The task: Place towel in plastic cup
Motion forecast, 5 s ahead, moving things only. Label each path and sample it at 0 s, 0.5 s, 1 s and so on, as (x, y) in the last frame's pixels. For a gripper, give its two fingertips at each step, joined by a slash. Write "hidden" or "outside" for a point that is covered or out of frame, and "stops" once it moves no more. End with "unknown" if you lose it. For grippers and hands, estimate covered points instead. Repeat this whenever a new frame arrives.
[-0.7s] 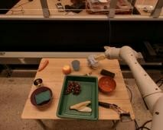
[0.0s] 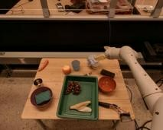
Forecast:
robot's right gripper: (104, 49)/(95, 58) (104, 49)/(95, 58) (104, 49)/(95, 58) (104, 49)/(95, 58) (102, 47)/(95, 57) (103, 48)/(97, 60) (102, 53)/(96, 65) (101, 53)/(95, 66) (100, 55)/(94, 67) (98, 57)/(94, 66) (96, 61)/(96, 63)

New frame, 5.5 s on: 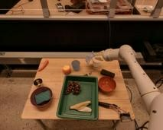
light blue-gray towel: (91, 58) (87, 58) (83, 59) (79, 59) (78, 60) (77, 61) (76, 62) (75, 63) stops
robot's right gripper: (96, 57)/(95, 58) (91, 52)/(90, 53) (85, 55)/(85, 57) (83, 58)/(83, 59) (82, 59)/(82, 60) (79, 59)/(79, 60) (78, 60)/(78, 61) (77, 62)/(77, 63) (77, 64)/(77, 66) (78, 60)/(76, 71) (79, 58)/(76, 71)

